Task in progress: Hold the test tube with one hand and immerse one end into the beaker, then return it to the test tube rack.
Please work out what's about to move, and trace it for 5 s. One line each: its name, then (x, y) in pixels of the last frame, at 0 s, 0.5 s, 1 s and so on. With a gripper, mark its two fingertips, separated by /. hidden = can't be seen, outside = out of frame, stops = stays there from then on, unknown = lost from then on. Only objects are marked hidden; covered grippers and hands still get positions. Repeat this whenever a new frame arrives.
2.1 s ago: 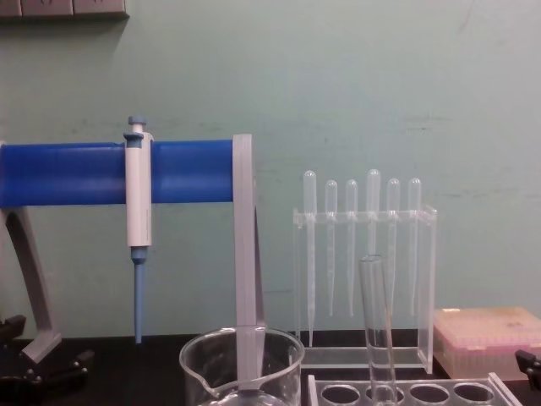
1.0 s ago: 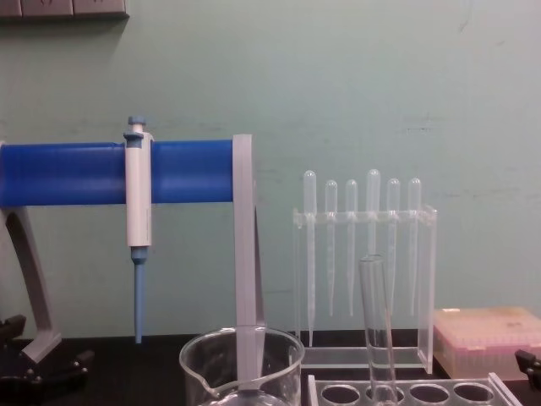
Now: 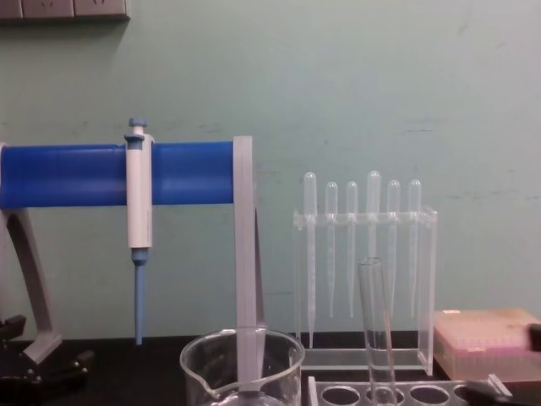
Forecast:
glass test tube: (380, 370) (380, 370) (380, 370) (380, 370) (389, 352) (394, 290) (398, 240) stops
robot's right gripper: (470, 399)/(528, 339) (354, 373)/(411, 317) (335, 343)/(387, 300) (346, 329)/(370, 310) (361, 302)/(375, 292) (373, 223)/(387, 219) (371, 187)/(385, 183) stops

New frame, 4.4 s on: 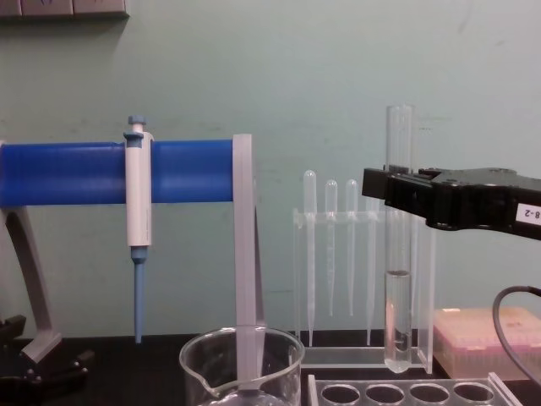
glass test tube: (398, 240) (398, 240) (398, 240) (398, 240) (398, 240) (374, 241) (315, 242) (256, 243) (245, 277) (246, 319) (247, 352)
robot's right gripper: (372, 185)/(386, 181) (372, 185)/(386, 181) (372, 185)/(386, 181) (372, 185)/(386, 181) (372, 185)/(386, 181) (371, 183)/(385, 179) (298, 141)/(312, 139) (223, 181)/(238, 177) (215, 255)/(230, 249) (223, 302)/(237, 295) (223, 301)/(237, 294)

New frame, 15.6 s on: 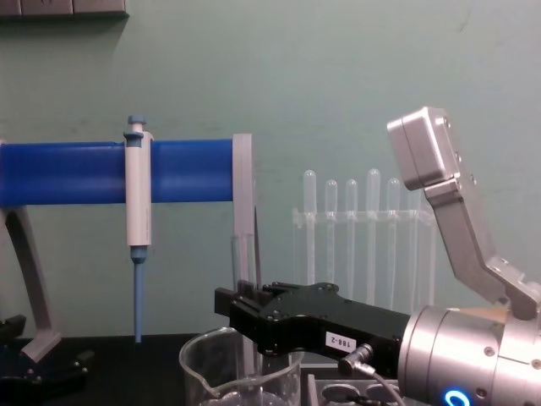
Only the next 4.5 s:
glass test tube: (247, 352) (288, 259) (329, 167) (382, 216) (384, 279) (388, 318) (384, 354) (380, 370) stops
robot's right gripper: (223, 300)/(237, 293) (212, 186)/(227, 181) (289, 90)/(304, 88) (360, 171)/(374, 167) (357, 234)/(370, 228) (362, 270)/(375, 264) (359, 314)/(372, 306) (352, 338)/(382, 318) (454, 359)/(517, 323) outside

